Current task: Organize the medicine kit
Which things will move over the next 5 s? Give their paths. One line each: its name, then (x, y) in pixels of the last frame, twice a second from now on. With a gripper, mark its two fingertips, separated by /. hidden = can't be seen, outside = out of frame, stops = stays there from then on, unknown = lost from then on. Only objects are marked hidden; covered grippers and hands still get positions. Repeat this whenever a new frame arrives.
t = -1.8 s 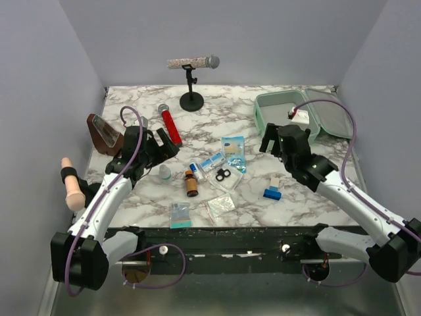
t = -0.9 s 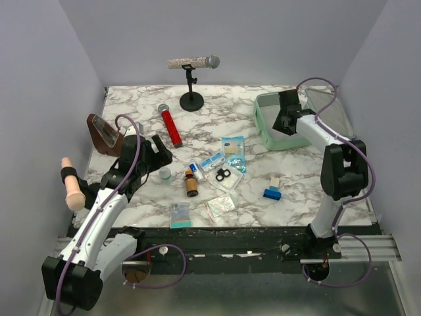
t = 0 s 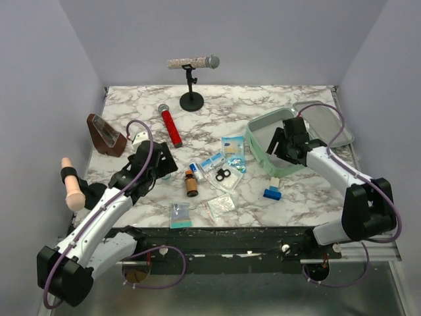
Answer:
white plastic bottle: (165, 174) hidden hidden hidden hidden hidden hidden hidden hidden (259, 127) (257, 138)
robot's left gripper: (153, 169)/(173, 162) (151, 182)/(170, 174) (155, 179)/(172, 170) (161, 174)/(175, 169) (161, 169)/(171, 166) (214, 120)/(225, 121) (256, 116)/(265, 119) (262, 126)/(270, 130) (260, 139)/(268, 142) (259, 119)/(266, 121) (262, 138)/(268, 138)
robot's right gripper: (269, 151)/(284, 157) (269, 145)/(285, 151) (268, 151)/(284, 156) (268, 155)/(284, 160) (269, 153)/(285, 158) (272, 156)/(288, 160) (276, 159)/(293, 163) (277, 162)/(294, 167) (278, 161)/(296, 166) (270, 153)/(289, 154) (260, 147)/(277, 144)

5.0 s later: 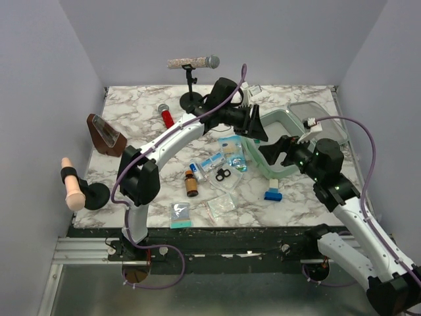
white plastic bottle: (257, 138) (259, 135) (262, 132) (265, 131) (269, 133) (268, 132) (264, 130) (263, 130) hidden hidden (270, 127)
robot's left gripper: (262, 138)/(268, 138) (265, 145)/(271, 145) (262, 137)/(273, 136) (209, 118)/(223, 113) (174, 144)/(191, 137) (171, 156)/(188, 148) (169, 158)/(186, 150) (174, 161)/(191, 153) (174, 161)/(191, 154) (169, 169)/(187, 161) (178, 175)/(195, 169)
robot's right gripper: (260, 147)/(277, 144) (255, 149)/(267, 146) (257, 147)/(264, 145) (261, 137)/(268, 141) (269, 128)/(273, 136) (266, 127)/(271, 136) (264, 122)/(272, 134) (257, 138)/(257, 138) (255, 133)/(255, 133) (261, 127)/(261, 128) (257, 125)/(266, 128)

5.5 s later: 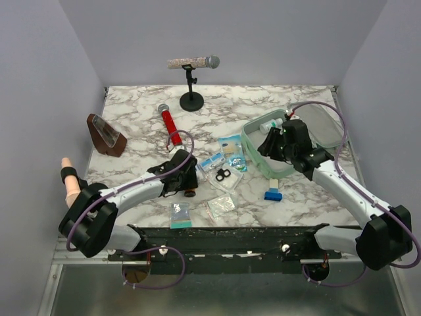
white plastic bottle: (271, 126) (271, 126) (271, 126) (271, 130) (273, 135) (275, 137) hidden (273, 135) stops
brown bottle with orange cap: (189, 184) (190, 173) (219, 144) (243, 133) (259, 132) (273, 137) (277, 149) (277, 153) (277, 153) (276, 146) (274, 143)
robot's left gripper: (181, 185)/(195, 183) (186, 180)/(193, 179) (219, 143)/(226, 145) (242, 139)/(248, 142) (257, 130)/(262, 134) (267, 143)/(272, 148) (270, 143)/(281, 153) (255, 127)/(270, 137) (202, 140)/(219, 140) (196, 152)/(212, 150) (192, 162)/(208, 160)
robot's right gripper: (259, 149)/(268, 151) (258, 151)/(268, 153) (265, 159)/(276, 161) (261, 168)/(270, 169) (262, 171)/(274, 172) (277, 153)/(291, 157) (280, 159)/(295, 163) (280, 161)/(293, 166) (275, 160)/(284, 166) (276, 145)/(285, 150) (267, 142)/(280, 148)

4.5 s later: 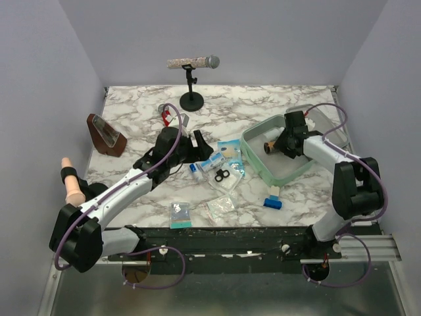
brown bottle with orange cap: (276, 146) (274, 143) hidden hidden hidden (279, 140) (278, 138) (277, 137) (277, 137) hidden (277, 137)
robot's left gripper: (196, 150)/(213, 149) (192, 162)/(208, 160) (192, 162)/(208, 160) (192, 162)/(208, 160) (193, 163)/(209, 161) (193, 164)/(209, 163) (193, 165)/(209, 163) (194, 166)/(210, 165) (188, 167)/(206, 165) (186, 171)/(202, 167) (171, 162)/(188, 155)
robot's right gripper: (277, 147)/(285, 153) (269, 141)/(282, 147) (265, 154)/(280, 156) (271, 145)/(286, 147) (279, 145)/(284, 146) (289, 151)/(290, 151) (287, 140)/(288, 141) (286, 134)/(289, 135) (290, 126)/(298, 130) (253, 153)/(263, 154) (202, 166)/(217, 159)

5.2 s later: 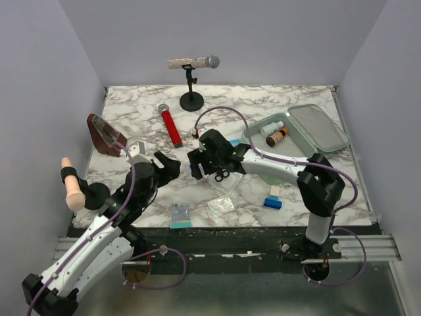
white and blue bandage roll: (197, 172) (198, 171) (201, 164) (256, 151) (282, 145) (282, 145) hidden (282, 145) stops
robot's left gripper: (164, 169)/(179, 161) (159, 171)/(175, 164) (160, 171)/(175, 164) (170, 169)/(185, 162) (175, 169)/(190, 162) (177, 168)/(192, 162) (177, 168)/(192, 162) (179, 169)/(194, 163) (179, 172)/(193, 166) stops
robot's right gripper: (193, 174)/(207, 166) (192, 175)/(201, 170) (201, 168)/(205, 166) (271, 146)/(275, 148) (282, 147)/(284, 151) (279, 142)/(286, 151) (273, 125)/(286, 135) (228, 166)/(240, 164) (219, 169)/(229, 164) (219, 174)/(228, 169) (222, 175)/(226, 173)

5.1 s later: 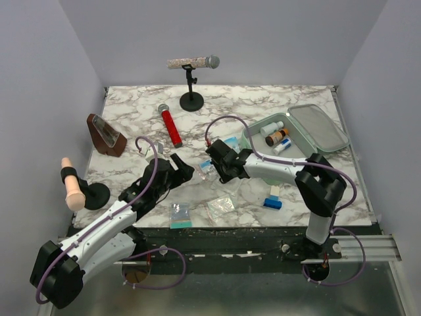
small black-handled scissors: (225, 176) (228, 177) hidden hidden hidden (237, 185) stops
clear gauze packet: (228, 180) (230, 182) (230, 182) (230, 182) (233, 185) stops
robot's right gripper: (225, 176)/(227, 175) (231, 176)/(231, 176) (222, 179)/(233, 173) (223, 182)/(230, 178) (226, 183)/(233, 180) (236, 177)/(239, 176) (238, 189)/(242, 187) (236, 188)/(243, 184) (237, 186)/(244, 182) (235, 183)/(240, 180) (233, 187)/(240, 183)

